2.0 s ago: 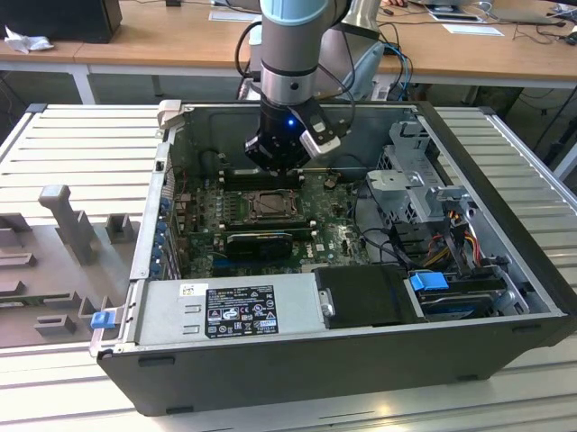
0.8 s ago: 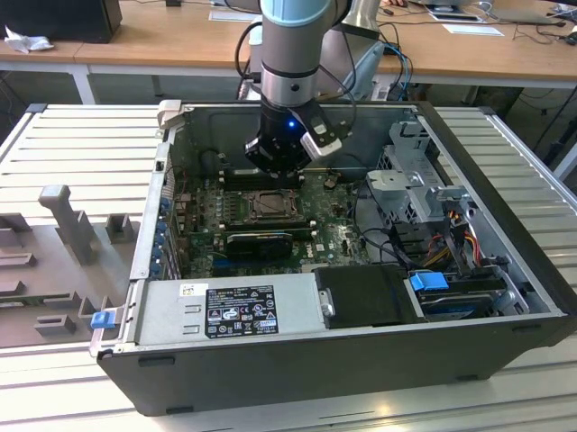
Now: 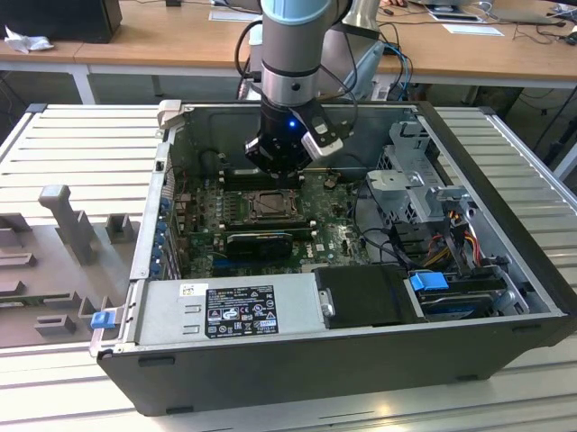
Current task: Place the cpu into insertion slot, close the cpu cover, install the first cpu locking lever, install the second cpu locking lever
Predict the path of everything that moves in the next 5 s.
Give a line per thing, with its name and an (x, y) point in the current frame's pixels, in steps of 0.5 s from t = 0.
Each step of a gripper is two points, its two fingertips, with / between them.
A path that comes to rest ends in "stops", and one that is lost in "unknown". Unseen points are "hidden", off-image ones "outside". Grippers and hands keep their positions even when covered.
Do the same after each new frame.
gripper: (282, 187)/(281, 187) (282, 186)/(281, 186) (282, 186)/(282, 186) (283, 189)/(282, 190) (283, 188)/(282, 188) (283, 191)/(283, 191) (284, 201)/(284, 201) (283, 210)/(283, 210) (266, 212)/(266, 212) (264, 217)/(264, 217) (257, 218)/(257, 218)

